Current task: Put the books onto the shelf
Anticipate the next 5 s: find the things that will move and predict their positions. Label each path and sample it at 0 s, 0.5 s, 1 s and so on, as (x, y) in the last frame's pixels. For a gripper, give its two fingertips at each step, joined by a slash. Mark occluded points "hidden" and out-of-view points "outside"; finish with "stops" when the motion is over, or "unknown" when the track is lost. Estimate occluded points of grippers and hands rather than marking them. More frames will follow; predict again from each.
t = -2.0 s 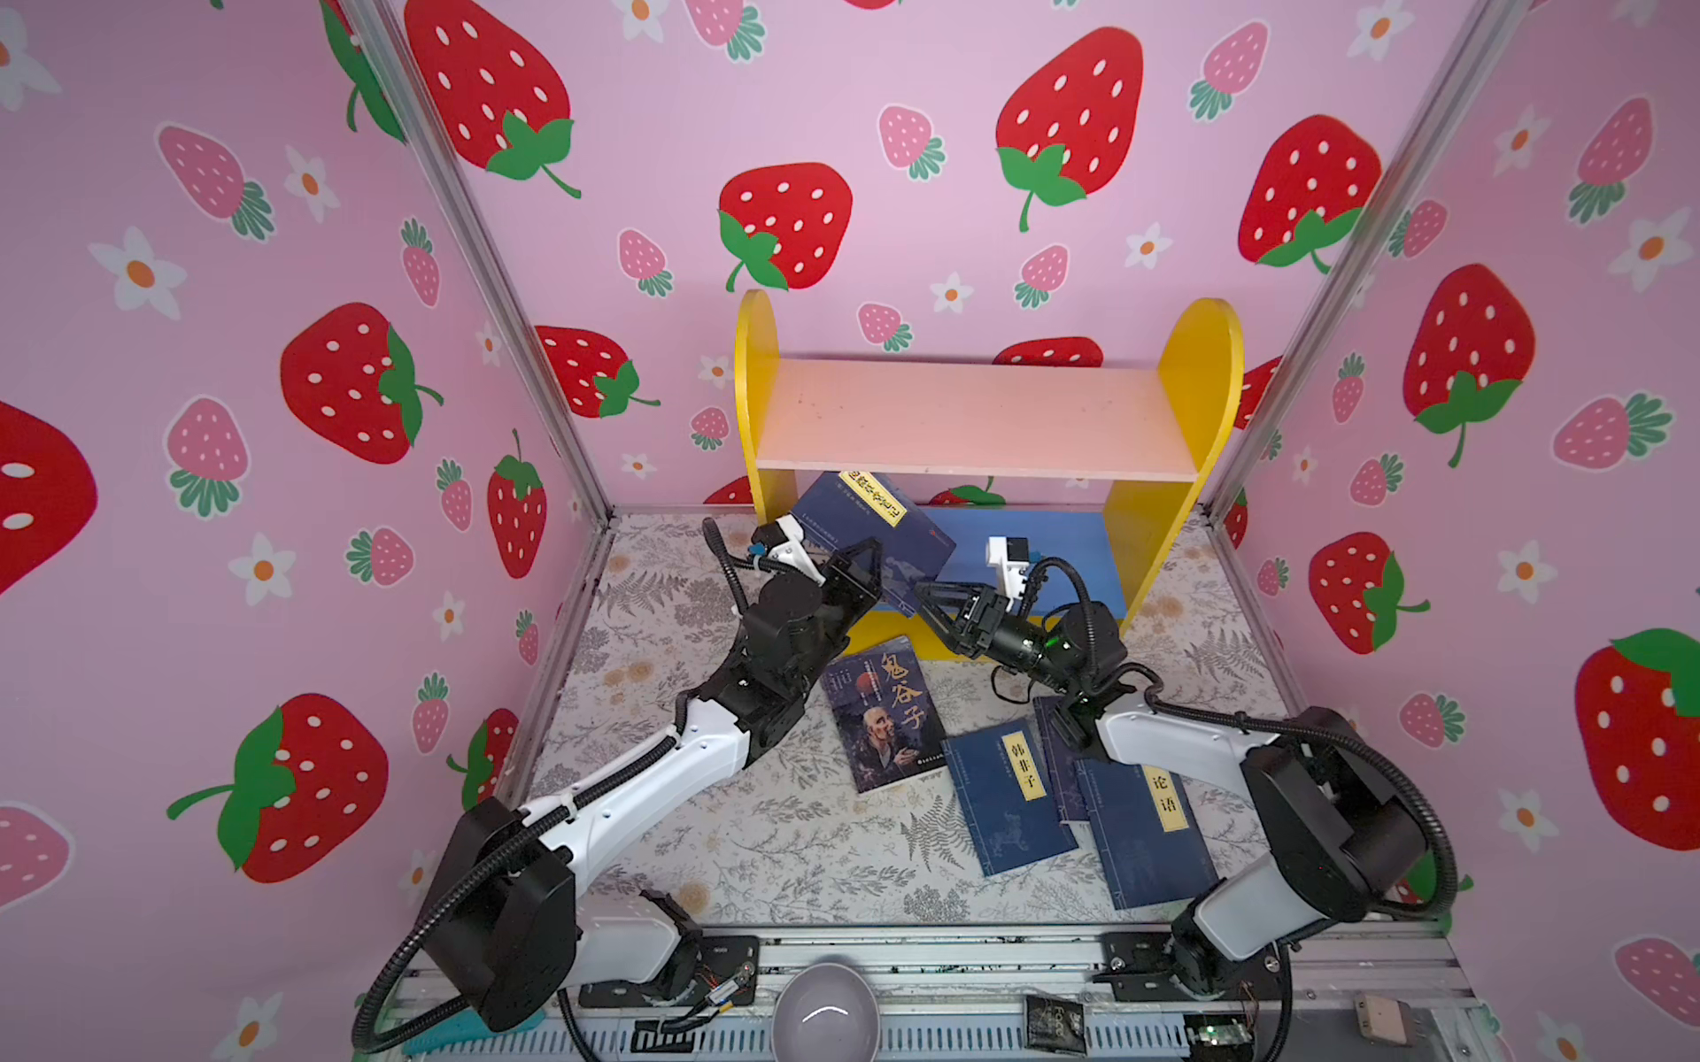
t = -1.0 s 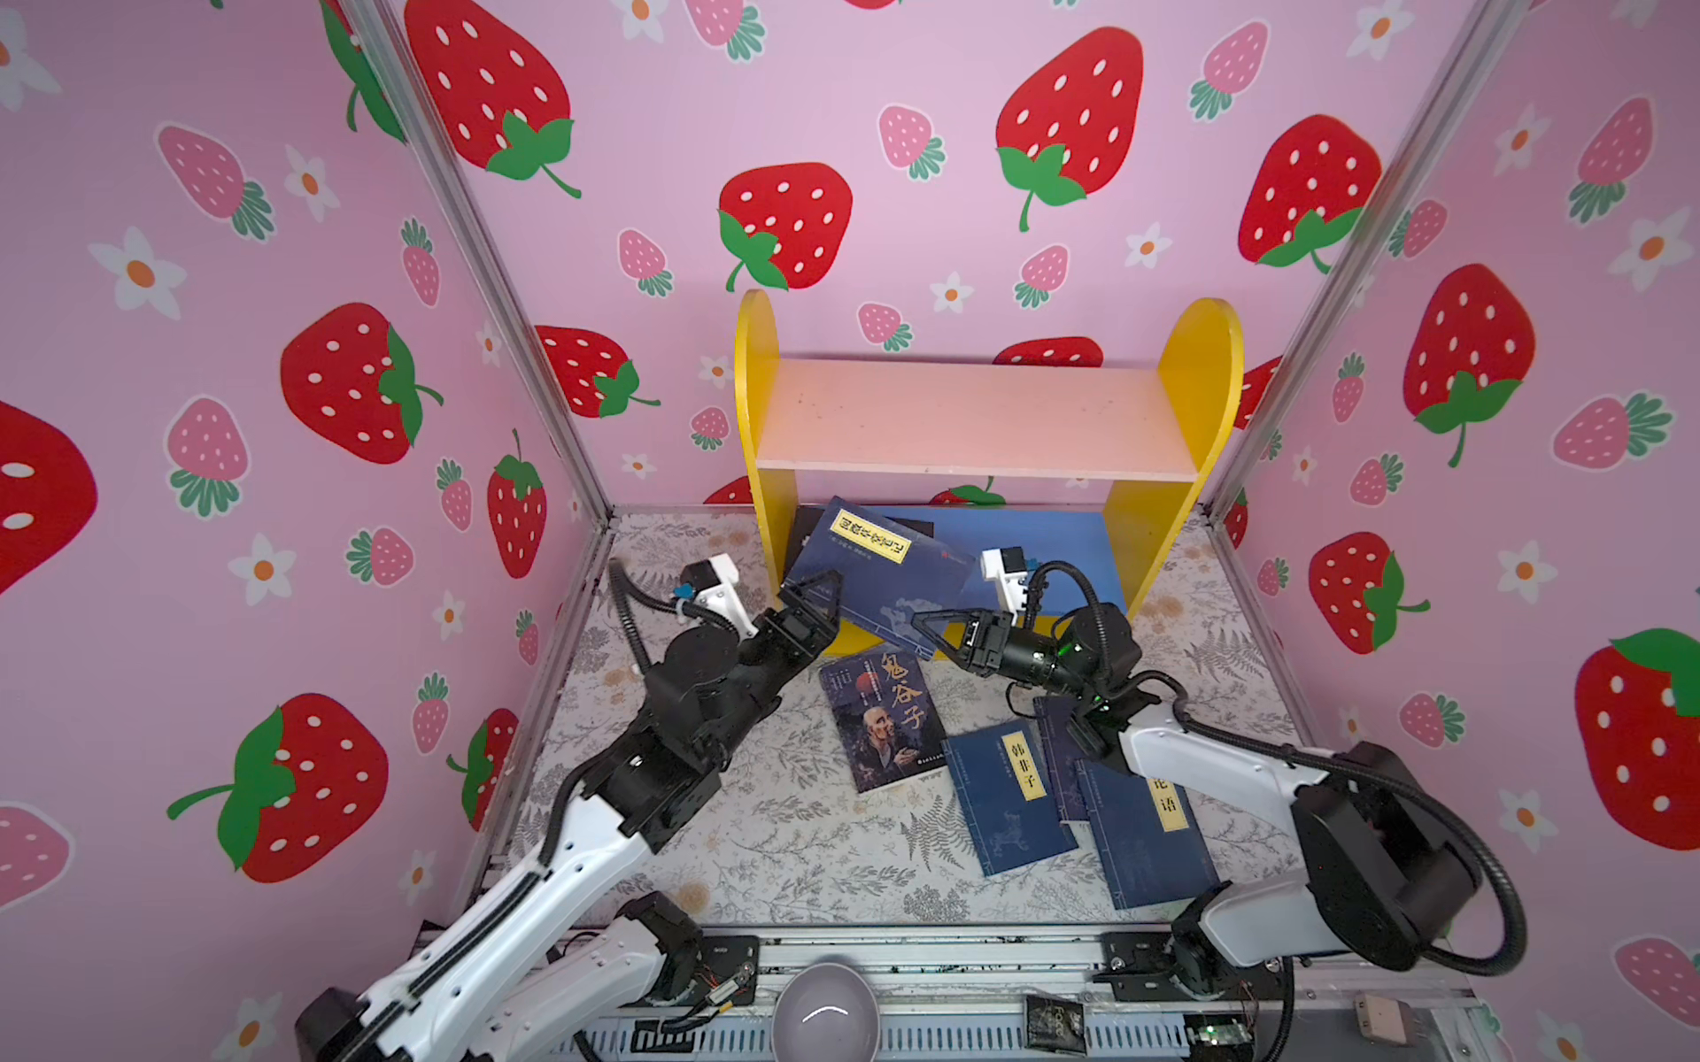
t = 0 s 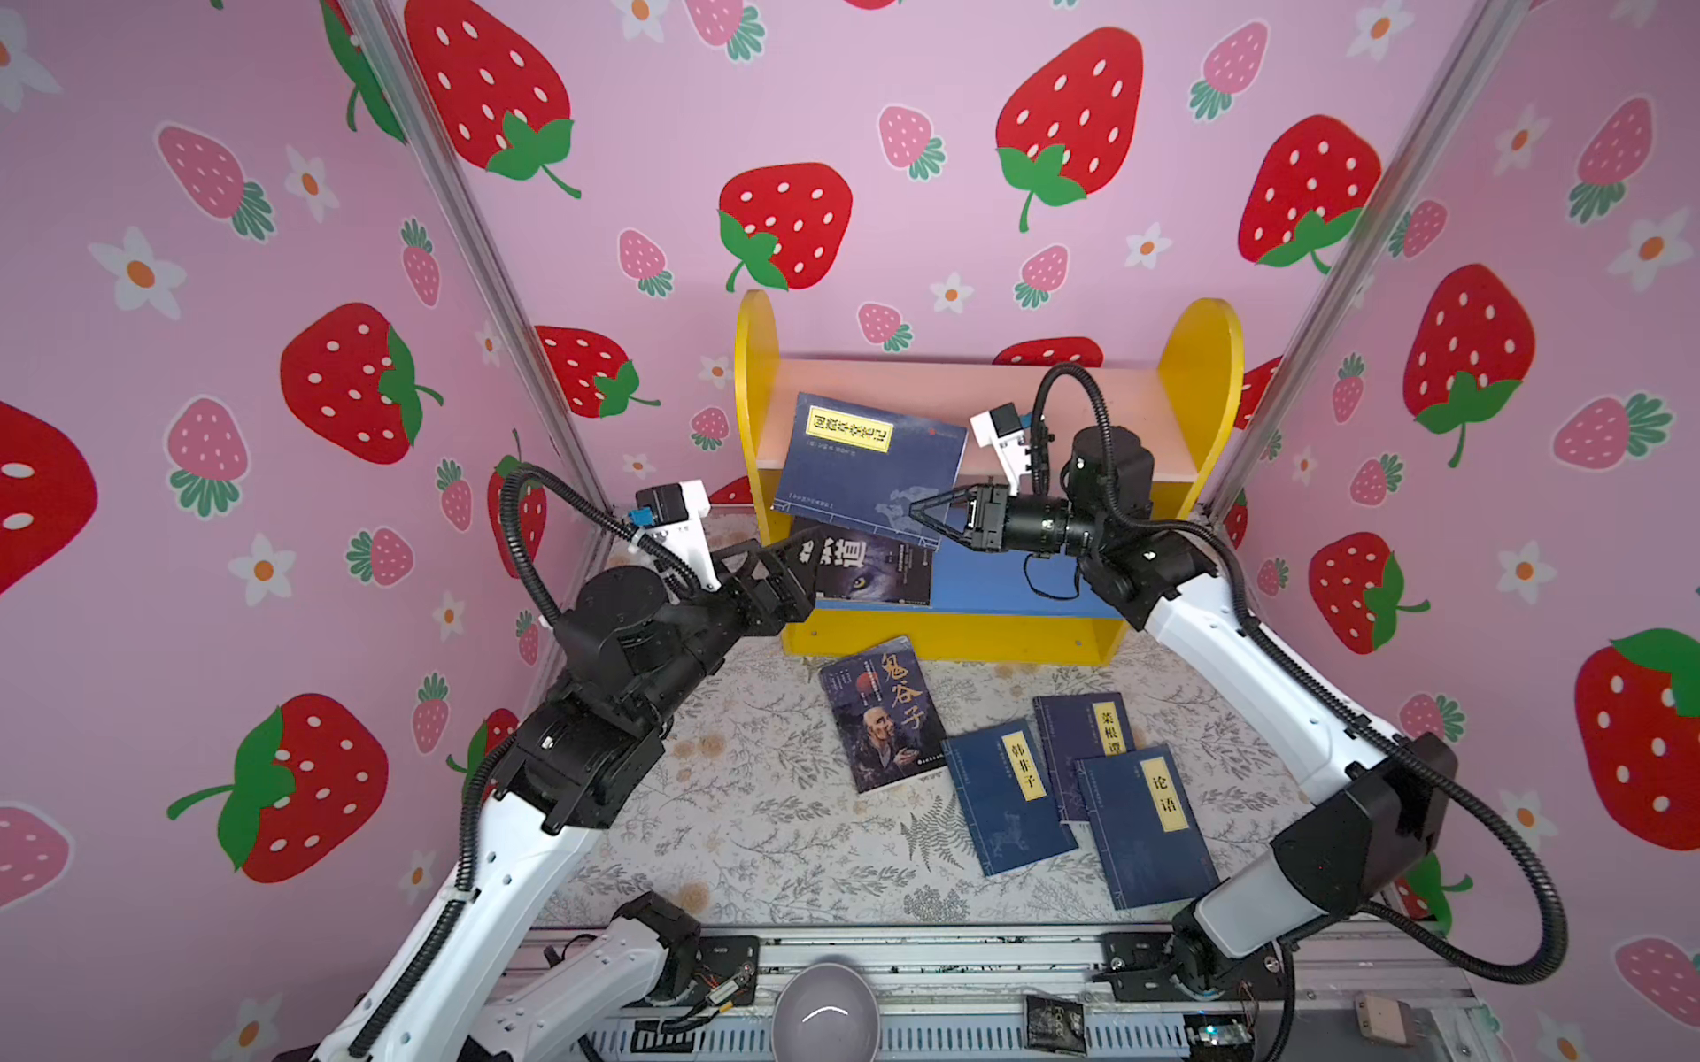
navy book with long yellow label: (871, 470) (871, 458) (871, 445) (859, 417) (838, 391) (831, 391) (831, 394) (835, 399) stops
robot's left gripper: (761, 543)/(821, 534) (791, 512)/(829, 491) (815, 490)/(838, 472) (813, 433)/(814, 431) (797, 403)/(799, 399) (796, 410)/(798, 406) (796, 414)/(798, 410) (788, 434)/(800, 406) (700, 468)/(725, 414) (648, 511)/(675, 455) (665, 518)/(692, 465)
robot's right gripper: (912, 510)/(914, 511) (914, 506)/(915, 506) (918, 499)/(918, 500) (911, 469)/(916, 474) (936, 421)/(961, 421) (928, 406)/(962, 400) (884, 409)/(924, 395) (890, 410)/(932, 395) (896, 412)/(938, 398) (904, 410)/(951, 394) (926, 412)/(987, 390)

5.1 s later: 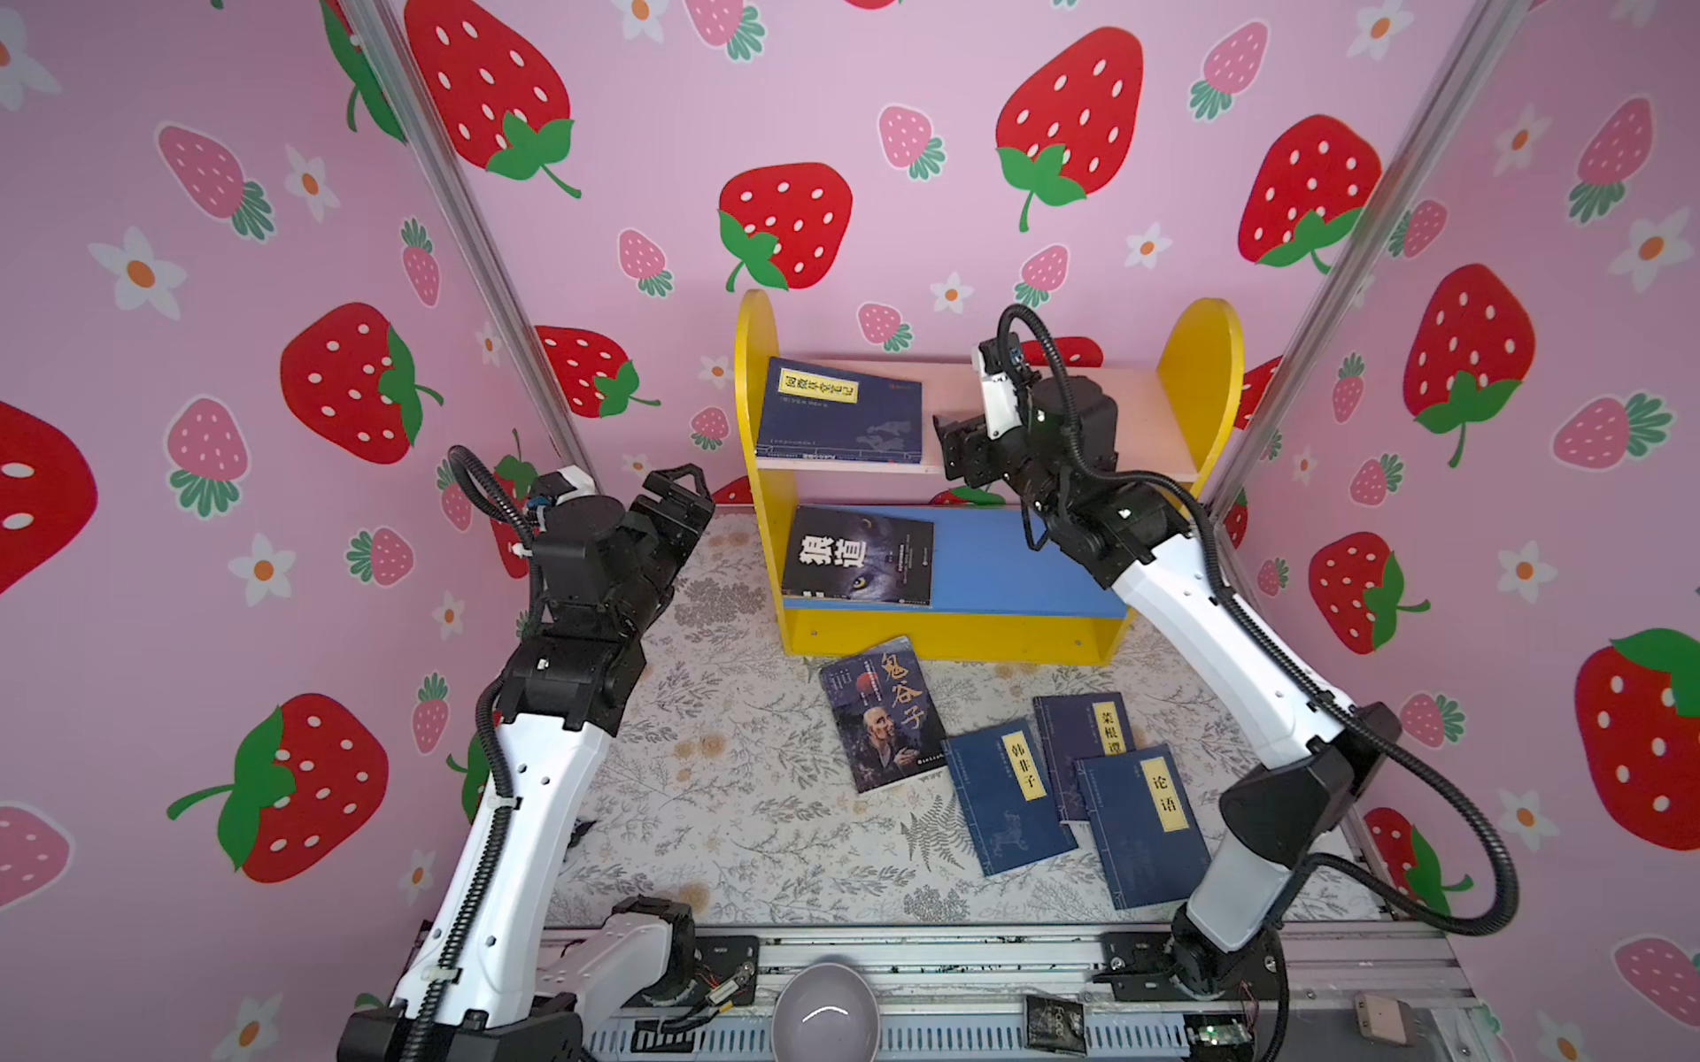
robot's left gripper: (668, 522)/(696, 470) (741, 631)/(782, 591) (808, 738)/(855, 711) (816, 742)/(861, 714) (833, 721)/(873, 693) (845, 707)/(878, 678) (853, 711)/(878, 679) (791, 718)/(831, 683) (749, 726)/(790, 688) stops
robot's right gripper: (935, 418)/(997, 396) (1001, 550)/(1052, 525) (945, 695)/(978, 687) (926, 720)/(949, 716) (903, 669)/(926, 663) (887, 685)/(899, 683) (870, 692)/(882, 689) (893, 627)/(935, 612) (903, 612)/(946, 588) stops

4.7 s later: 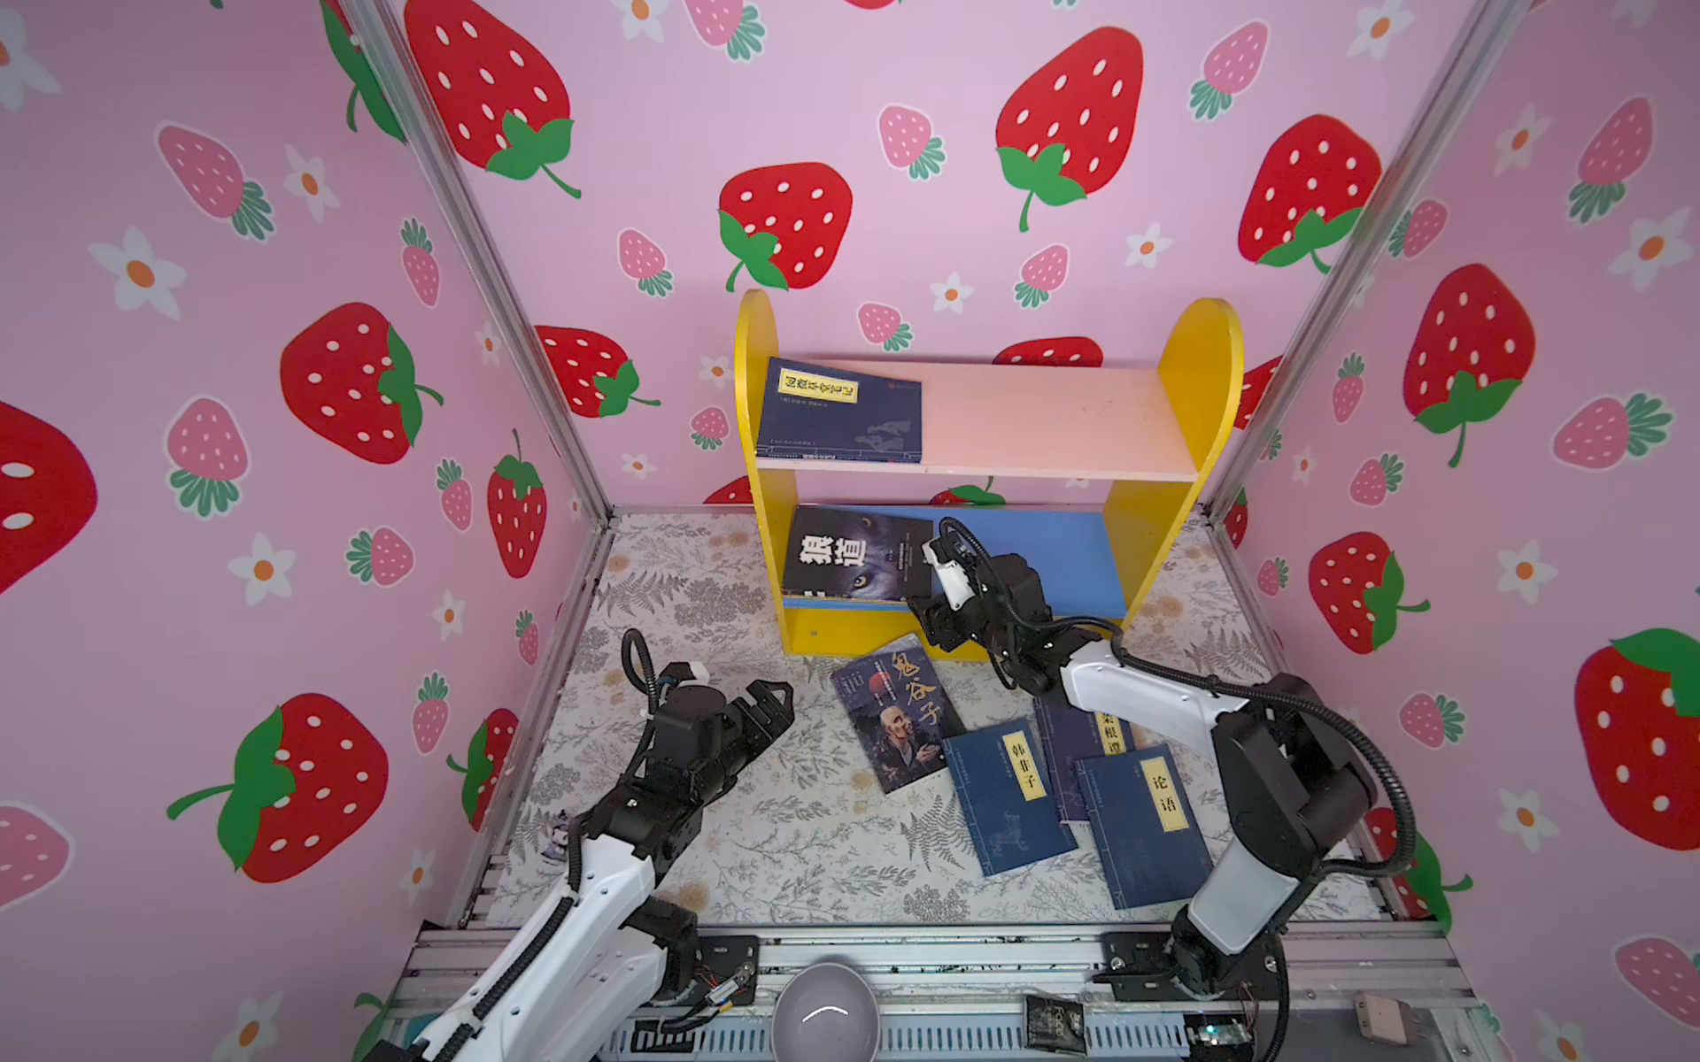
dark book with portrait cover: (900, 717) (900, 717) (900, 717) (900, 716) (900, 714) (883, 716) (867, 719) (858, 724) (852, 729) (850, 735) (851, 681)
robot's left gripper: (746, 727)/(787, 688) (745, 729)/(786, 689) (747, 734)/(788, 693) (800, 749)/(841, 713) (832, 733)/(872, 698) (835, 712)/(870, 676) (851, 714)/(881, 681) (850, 717)/(878, 686) (839, 730)/(863, 705) (832, 737)/(840, 729) (822, 682)/(827, 678)
robot's right gripper: (909, 601)/(943, 581) (908, 602)/(937, 584) (918, 611)/(960, 588) (952, 705)/(990, 693) (921, 694)/(943, 687) (905, 692)/(918, 689) (873, 706)/(884, 704) (870, 709)/(881, 708) (862, 718)/(873, 716) (860, 719)/(879, 715) (890, 623)/(933, 610)

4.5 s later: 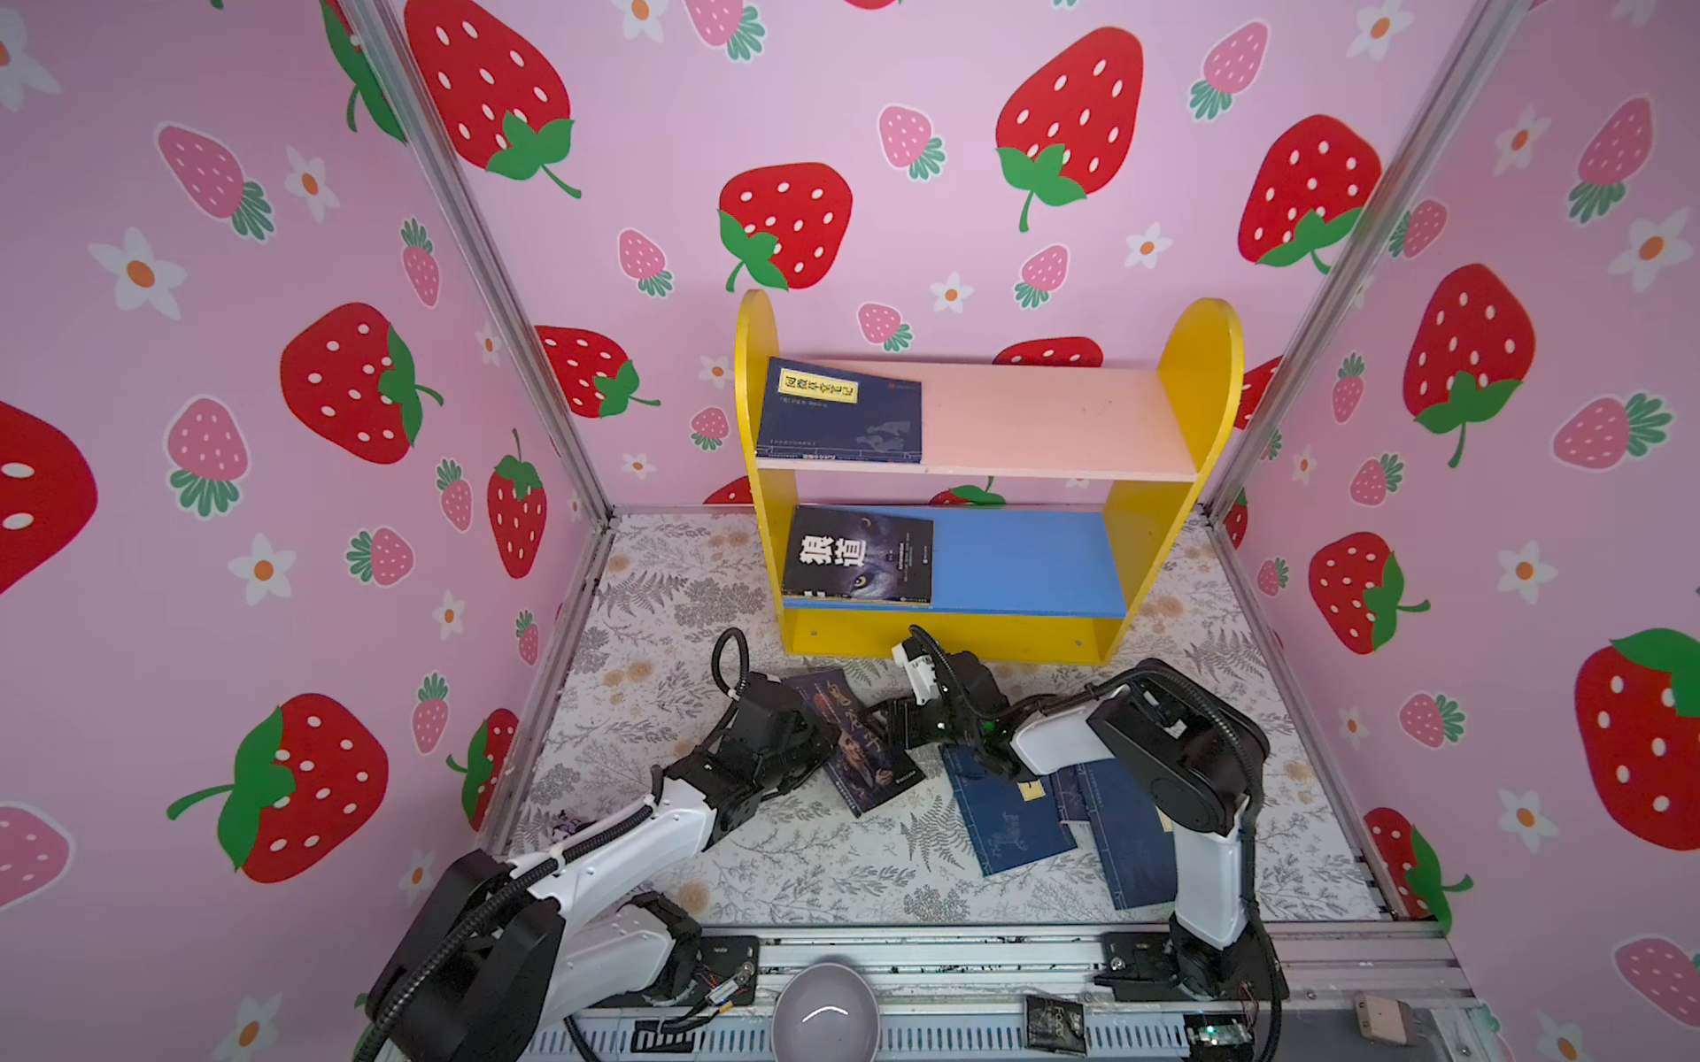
dark book with portrait cover: (847, 738) (852, 677) (856, 615) (861, 557) (874, 553) (879, 547) (876, 539) (868, 539) stops
robot's left gripper: (832, 736)/(838, 730) (822, 676)/(828, 672) (840, 583)/(845, 579) (850, 554)/(855, 550) (864, 551)/(868, 547) (837, 571)/(863, 546) (848, 570)/(863, 555) stops
robot's right gripper: (859, 717)/(880, 713) (898, 615)/(940, 603) (943, 635)/(960, 643) (925, 624)/(925, 637) (902, 607)/(899, 612) (919, 585)/(918, 589) (924, 582)/(923, 586) (925, 570)/(927, 587) (965, 535)/(982, 547) (937, 549)/(955, 559) (922, 554)/(940, 562)

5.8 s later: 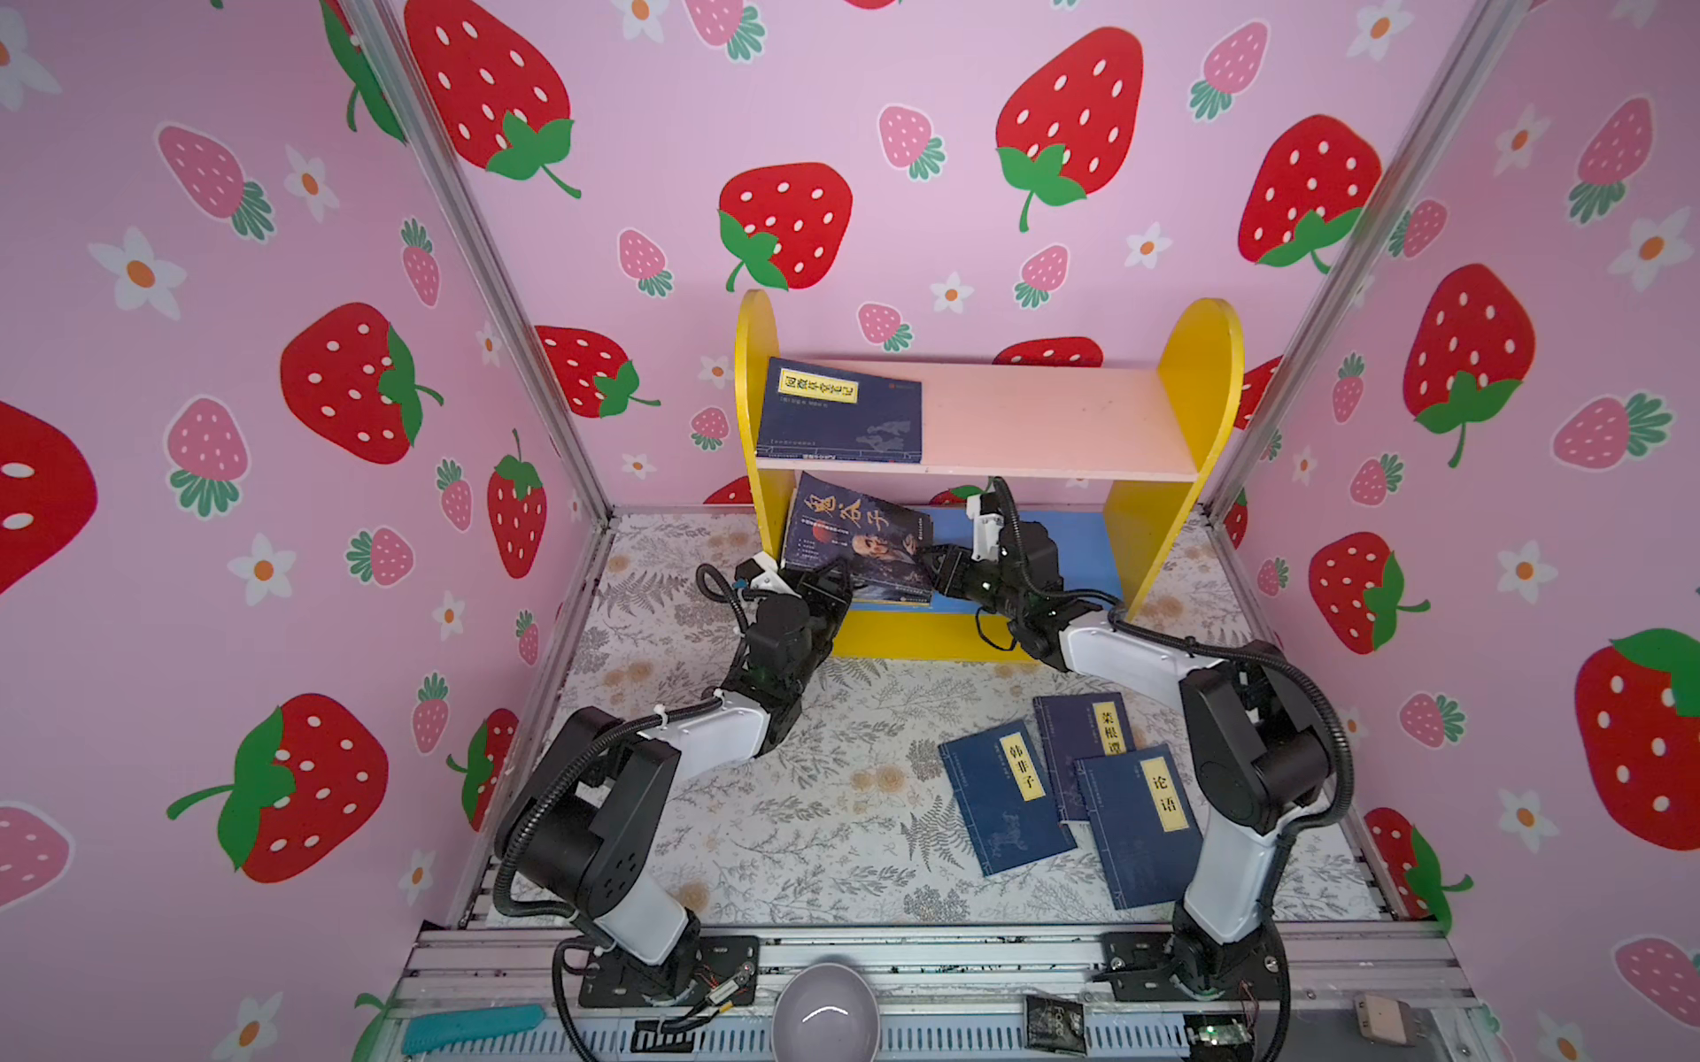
robot's left gripper: (845, 564)/(847, 560) (815, 593)/(838, 548) (736, 616)/(774, 575) (745, 632)/(791, 616) (752, 608)/(794, 594) (761, 604)/(799, 594) (766, 610)/(802, 603) (763, 599)/(795, 592) (765, 636)/(811, 622) (884, 748)/(934, 738) (920, 787)/(971, 773)
robot's right gripper: (914, 554)/(927, 557) (919, 553)/(931, 555) (906, 550)/(929, 553) (907, 554)/(935, 556) (904, 552)/(931, 554) (902, 552)/(929, 554) (902, 551)/(928, 553) (901, 547)/(927, 550) (929, 568)/(962, 566) (1004, 735)/(1041, 740) (1029, 769)/(1069, 779)

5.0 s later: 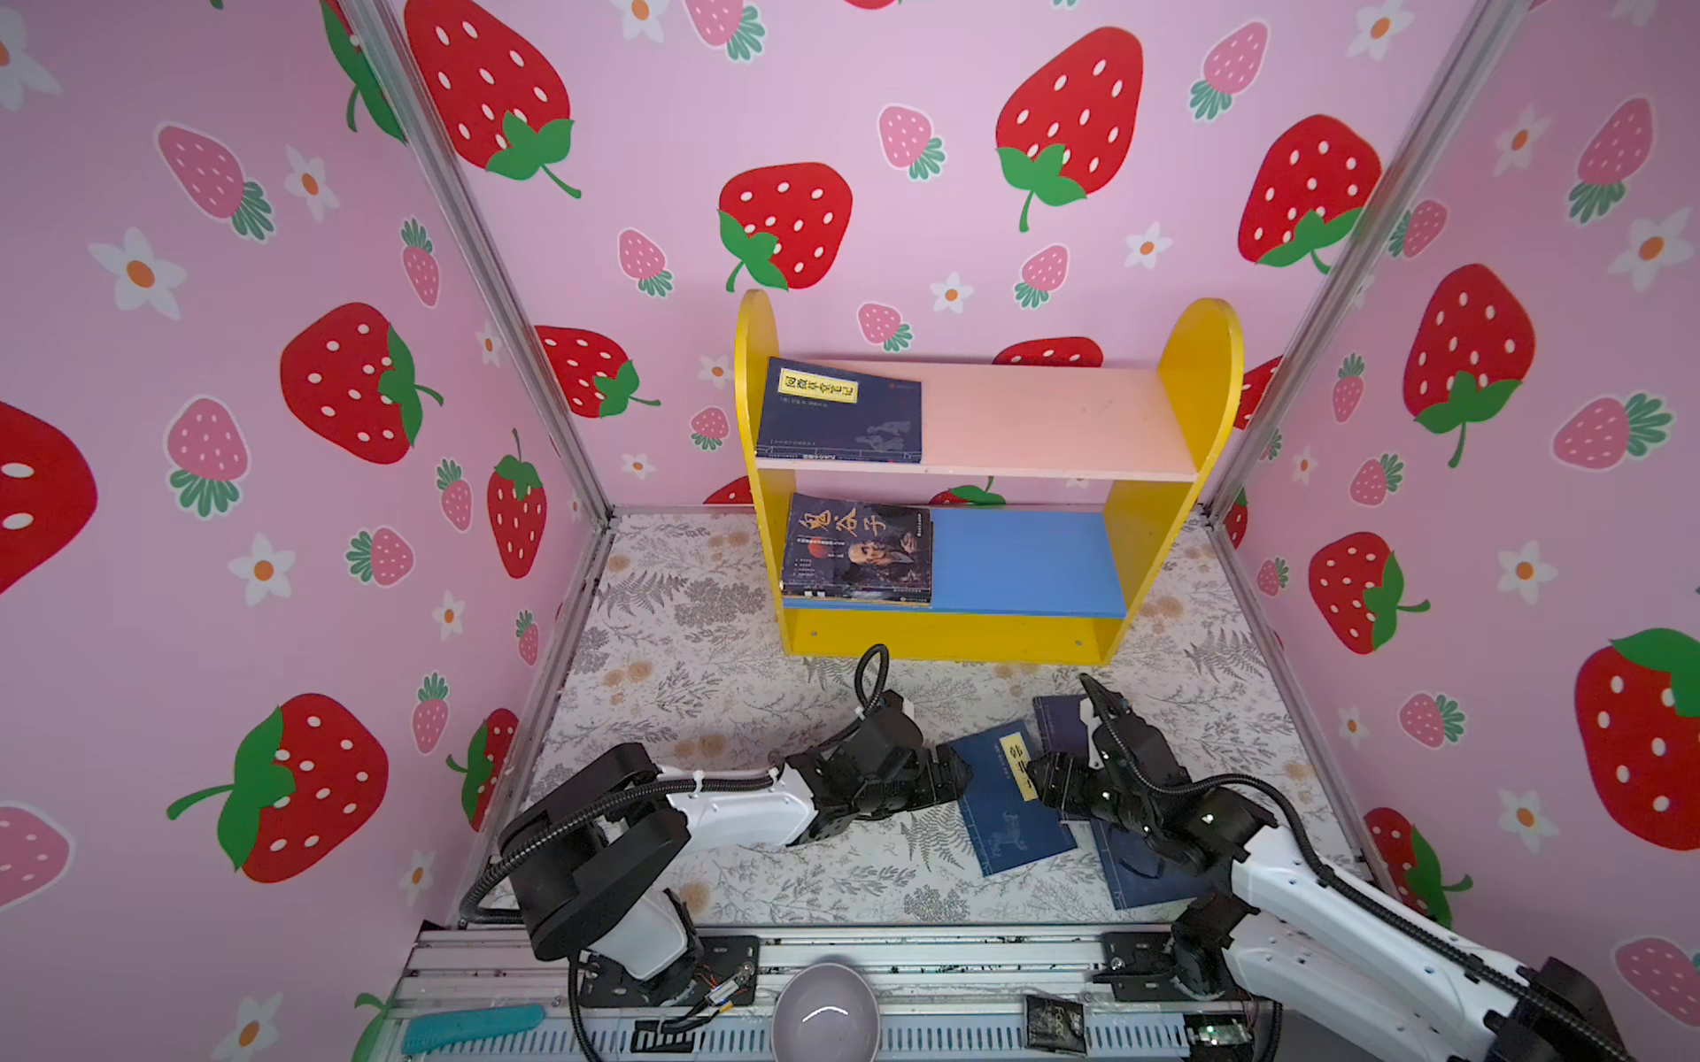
blue book with three-character label: (1009, 796) (1001, 794) (957, 768) (949, 765) (942, 757) (922, 733) (887, 730) (879, 735) (869, 733) (845, 704) (845, 635)
dark purple book with yellow label: (1089, 754) (1089, 751) (1056, 751) stops
blue book with two-character label: (1147, 826) (1147, 826) (1117, 835) stops
robot's left gripper: (920, 787)/(971, 773) (929, 784)/(979, 770) (904, 777)/(953, 759) (895, 777)/(945, 759) (895, 778)/(945, 760) (893, 755)/(934, 734) (894, 760)/(924, 737) (867, 762)/(892, 750) (864, 763)/(866, 762) (832, 742)/(836, 740) (838, 673)/(842, 671)
robot's right gripper: (1029, 769)/(1069, 779) (1027, 807)/(1069, 818) (964, 800)/(1005, 804) (955, 774)/(1005, 775) (971, 768)/(993, 769) (955, 735)/(960, 735) (919, 735)/(924, 735) (903, 743)/(908, 743) (897, 742)/(909, 741) (891, 667)/(926, 657) (918, 671)/(925, 667)

